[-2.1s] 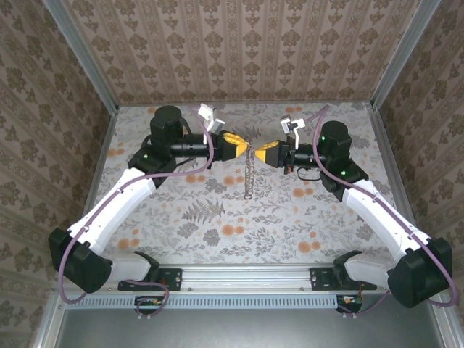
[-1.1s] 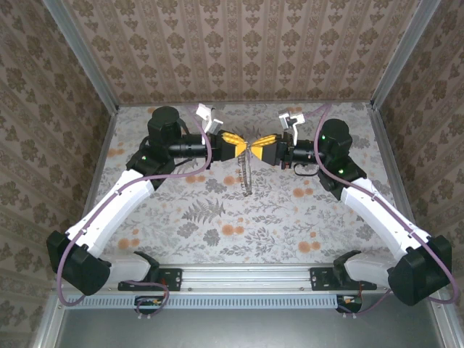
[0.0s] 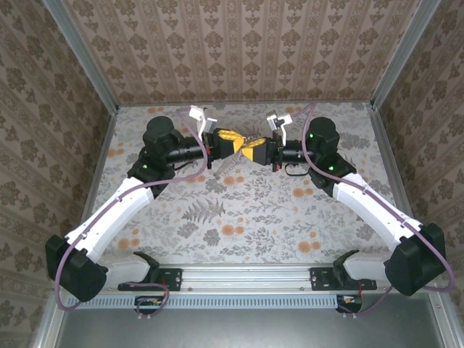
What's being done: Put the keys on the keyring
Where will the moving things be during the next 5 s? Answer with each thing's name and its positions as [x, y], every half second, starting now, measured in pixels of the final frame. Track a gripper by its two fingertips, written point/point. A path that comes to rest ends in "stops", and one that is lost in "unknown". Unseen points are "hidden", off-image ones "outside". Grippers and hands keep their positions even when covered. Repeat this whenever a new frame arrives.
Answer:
large metal keyring plate: [233, 157] [254, 168] [250, 165] [245, 162] [244, 161] [245, 160] [244, 158] [250, 162] [249, 168] [248, 169] [247, 172]
key with purple tag: [245, 146] [246, 149] [245, 146] [244, 143] [243, 141] [243, 141] [244, 143] [247, 148] [247, 155] stops
robot's left gripper: [243, 140]/[243, 140] [241, 136]/[241, 136] [241, 137]/[241, 137] [240, 133]/[240, 133] [240, 133]/[240, 133] [241, 133]/[241, 133] [241, 133]/[242, 134] [219, 123]/[225, 132] [233, 137]/[236, 144] [240, 141]/[242, 146] [244, 144]/[245, 149]
robot's right gripper: [242, 151]/[242, 151] [253, 153]/[254, 150] [255, 133]/[256, 130] [246, 136]/[247, 132] [245, 135]/[246, 132] [245, 134]/[245, 132] [244, 134]/[244, 134] [249, 142]/[250, 142] [251, 148]/[251, 148] stops

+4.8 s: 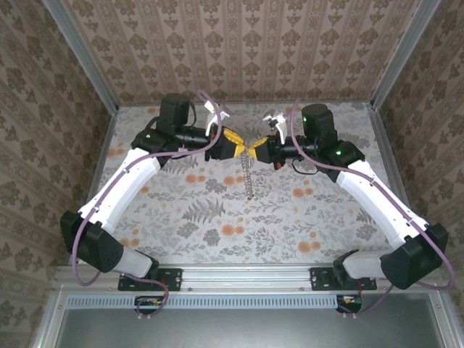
large metal keyring plate: [246, 171] [247, 173] [246, 173] [246, 170] [246, 169] [246, 169] [245, 167] [243, 165] [240, 162] [242, 158] [243, 159]
key with purple tag: [246, 156] [247, 157] [248, 157] [247, 155] [249, 152] [248, 152] [248, 151] [246, 148] [245, 147] stops
robot's left gripper: [243, 143]/[244, 149] [245, 145]/[246, 150] [247, 149]/[247, 151] [247, 148]/[247, 148] [246, 143]/[246, 143] [246, 142]/[246, 142] [244, 141]/[244, 141] [242, 138]/[242, 138] [243, 137]/[243, 137] [242, 134]/[242, 134] [244, 132]/[244, 132]
robot's right gripper: [249, 151]/[249, 150] [249, 151]/[249, 150] [249, 151]/[249, 150] [250, 150]/[251, 148] [253, 149]/[255, 145] [252, 147]/[253, 146] [251, 148]/[251, 148] [247, 148]/[247, 148] [242, 148]/[243, 148] [265, 138]/[270, 133] [258, 129]/[261, 126]

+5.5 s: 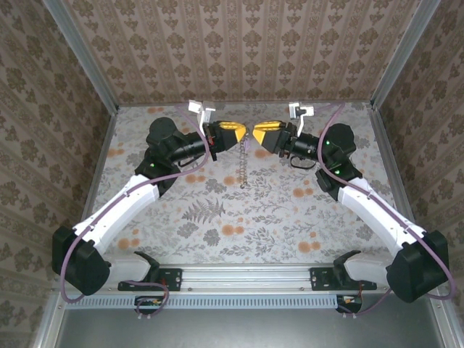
large metal keyring plate: [244, 159] [248, 159] [250, 157] [250, 158] [248, 158] [249, 167] [248, 174] [245, 174] [249, 178] [247, 181] [251, 180]
key with purple tag: [246, 142] [248, 142] [248, 143] [249, 143] [250, 146] [251, 157] [251, 166] stops
robot's left gripper: [244, 129]/[244, 129] [244, 128]/[244, 129] [245, 130]/[245, 130] [245, 130]/[245, 130] [233, 125]/[238, 133] [237, 137]/[240, 144] [245, 148]/[247, 154] [248, 151]/[250, 156] [250, 153]/[251, 157] stops
robot's right gripper: [254, 132]/[255, 128] [249, 134]/[250, 130] [248, 133]/[249, 132] [248, 133]/[248, 133] [252, 138]/[253, 137] [254, 150]/[255, 149] [254, 156]/[254, 156] [253, 157]/[253, 156] [253, 156]/[253, 156] [253, 155]/[253, 155] [253, 155]/[255, 152]

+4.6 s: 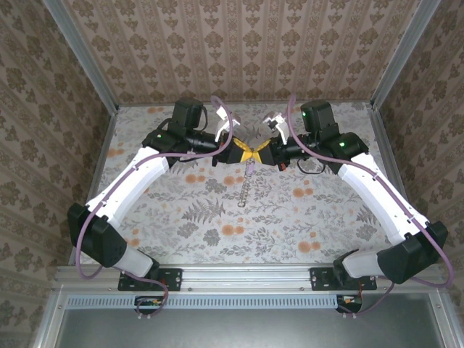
large metal keyring plate: [246, 181] [252, 180] [251, 178] [250, 176] [251, 179] [246, 177] [246, 174] [245, 172] [240, 172] [244, 169] [244, 176]
key with purple tag: [250, 166] [253, 164] [253, 163] [254, 165] [254, 162] [254, 159] [253, 158] [253, 156] [253, 154] stops
robot's left gripper: [251, 155]/[251, 155] [253, 154]/[253, 154] [252, 154]/[252, 154] [253, 154]/[253, 154] [253, 153]/[253, 153] [253, 150]/[253, 151] [251, 150]/[251, 150] [246, 149]/[246, 149] [245, 148]/[245, 148] [246, 150]/[246, 150] [247, 153]/[247, 154]
robot's right gripper: [253, 155]/[253, 155] [256, 154]/[259, 151] [264, 159]/[269, 152] [261, 162]/[264, 152] [254, 165]/[257, 156] [248, 167]/[249, 163] [249, 164]/[249, 164] [250, 163]/[250, 162] [251, 160]/[251, 160] stops

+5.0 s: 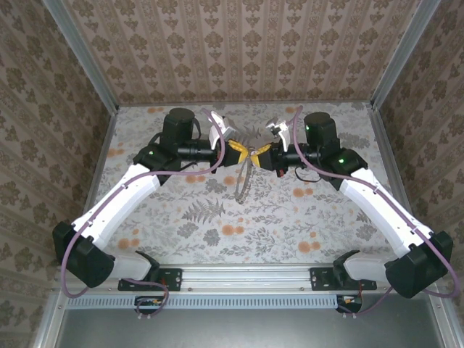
large metal keyring plate: [244, 176] [247, 174] [250, 171] [247, 170] [245, 169] [244, 168] [246, 168] [248, 169] [246, 167] stops
robot's left gripper: [247, 154]/[247, 154] [247, 154]/[247, 154] [248, 153]/[248, 153] [249, 150]/[249, 151] [251, 149]/[251, 149] [251, 145]/[251, 145] [251, 146]/[251, 146] [250, 145]/[250, 145] [250, 143]/[250, 143] [250, 143]/[250, 143] [247, 139]/[250, 144]

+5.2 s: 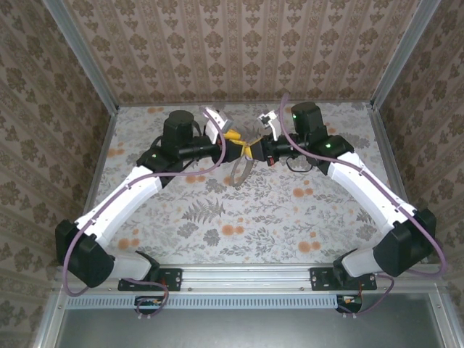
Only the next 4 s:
large metal keyring plate: [242, 165] [236, 161] [230, 157] [223, 152] [224, 161] [224, 169] [224, 176] stops
key with purple tag: [248, 156] [240, 153] [233, 150] [225, 147] [229, 161] [233, 174] [236, 185] stops
robot's left gripper: [240, 137]/[246, 145] [214, 127]/[231, 140] [181, 119]/[204, 129] [175, 126]/[199, 133] [176, 129]/[199, 136] [175, 132]/[199, 138] [160, 142]/[187, 145] [134, 160]/[161, 158] [134, 167]/[160, 165]
robot's right gripper: [245, 151]/[245, 150] [242, 148]/[242, 148] [234, 143]/[234, 143] [223, 137]/[224, 137] [240, 169]/[240, 169] [241, 172]/[248, 172] [258, 161]/[275, 159] [310, 155]/[336, 160] [318, 159]/[344, 162]

